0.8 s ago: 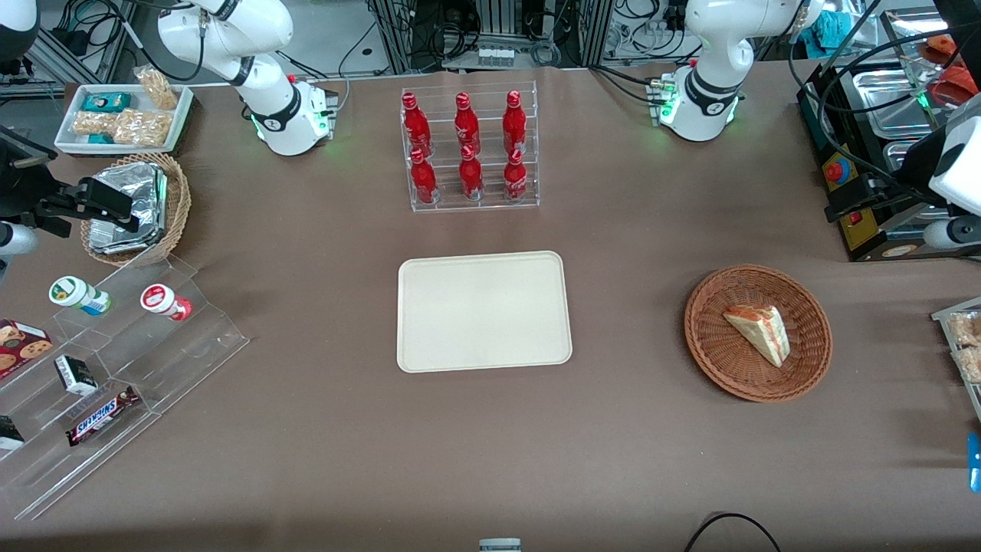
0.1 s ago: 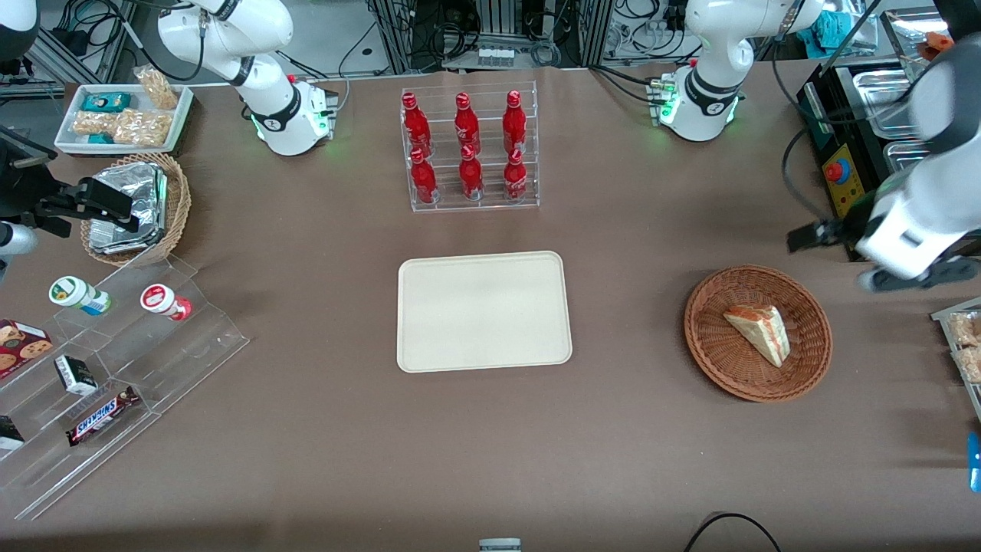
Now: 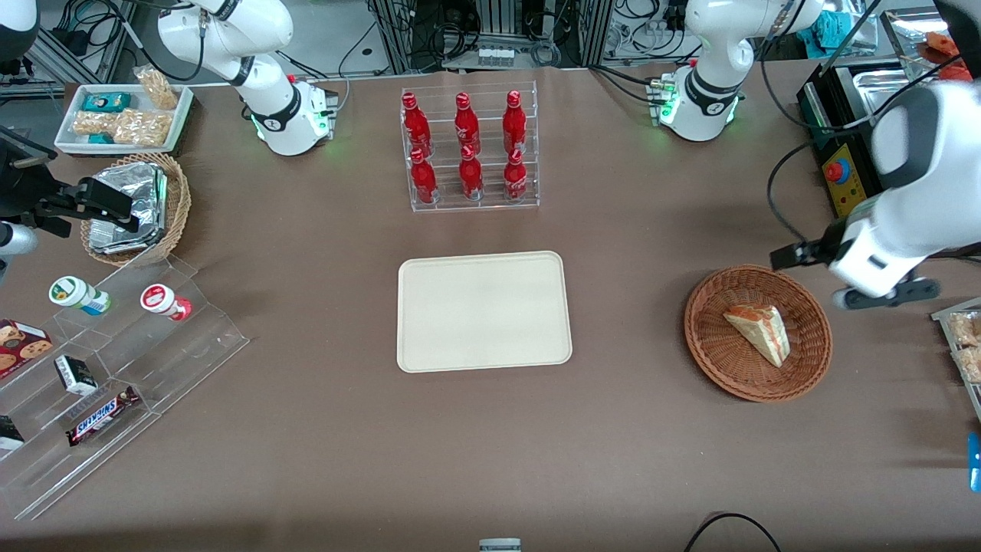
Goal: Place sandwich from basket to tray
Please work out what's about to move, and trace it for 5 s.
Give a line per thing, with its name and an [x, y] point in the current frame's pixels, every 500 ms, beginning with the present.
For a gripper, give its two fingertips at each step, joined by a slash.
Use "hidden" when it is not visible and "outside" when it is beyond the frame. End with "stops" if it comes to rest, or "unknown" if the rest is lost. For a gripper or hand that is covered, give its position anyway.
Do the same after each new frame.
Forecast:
triangular sandwich: [760, 331] [760, 331] [760, 331] [761, 331] [762, 331] [702, 327] [636, 322] [544, 314] [496, 309] [485, 309] [484, 310]
gripper: [776, 265]/[827, 257] [766, 294]/[811, 284] [772, 324]/[802, 295] [758, 340]/[782, 309] [755, 329]/[766, 315] [739, 308]/[746, 303] [634, 296]/[641, 295] [539, 287]/[546, 287] [489, 287]/[495, 286] [480, 295]/[487, 294] [461, 296]/[495, 290]

